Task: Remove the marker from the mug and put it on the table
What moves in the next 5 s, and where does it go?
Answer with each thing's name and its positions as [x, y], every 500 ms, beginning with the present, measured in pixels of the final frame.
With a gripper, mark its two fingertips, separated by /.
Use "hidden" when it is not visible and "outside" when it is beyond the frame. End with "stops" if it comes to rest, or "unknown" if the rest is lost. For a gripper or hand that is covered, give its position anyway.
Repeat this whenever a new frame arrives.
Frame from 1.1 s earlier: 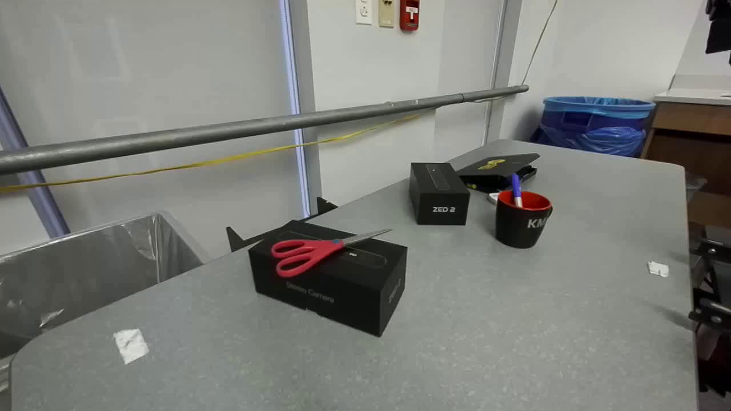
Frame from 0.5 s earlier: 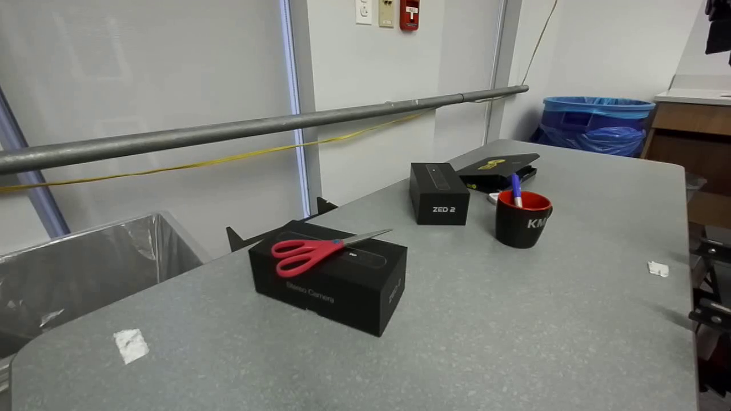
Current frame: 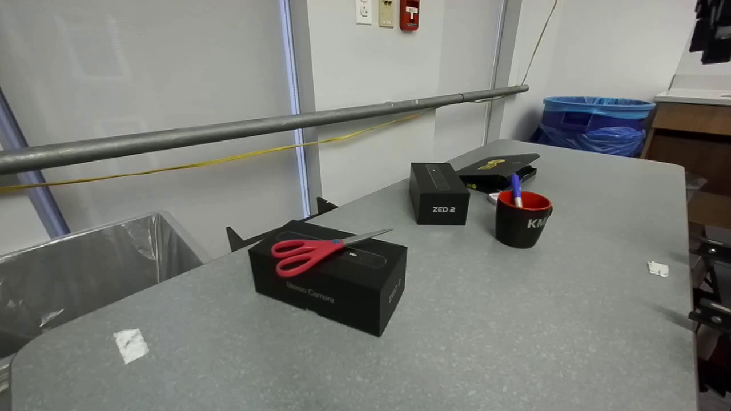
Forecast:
white marker with blue cap: [519, 205] [519, 205] [519, 205] [519, 205] [519, 205] [519, 205] [519, 205] [520, 203] [521, 201] [523, 198] [531, 192]
gripper: [705, 45]/[717, 57] [616, 81]/[589, 92] [600, 96]/[570, 108] [587, 112]/[551, 123] [555, 141]/[516, 156] [533, 163]/[495, 178] [523, 172]/[486, 188] [525, 174]/[488, 188] [515, 182]/[499, 188] [508, 173]/[503, 174] [516, 123]/[510, 124]

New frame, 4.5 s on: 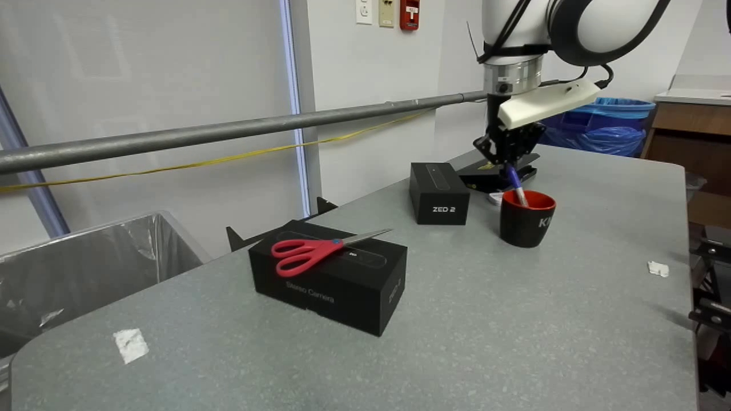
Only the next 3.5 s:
white marker with blue cap: [522, 199] [530, 192] [538, 186] [525, 235] [508, 238] [504, 249] [500, 260] [498, 261]
gripper: [509, 175]/[503, 176] [515, 126]/[510, 127] [509, 158]/[504, 160] [492, 214]/[489, 217] [477, 216]/[474, 219] [475, 226]/[472, 229] [474, 219]/[460, 235] [474, 207]/[452, 234]

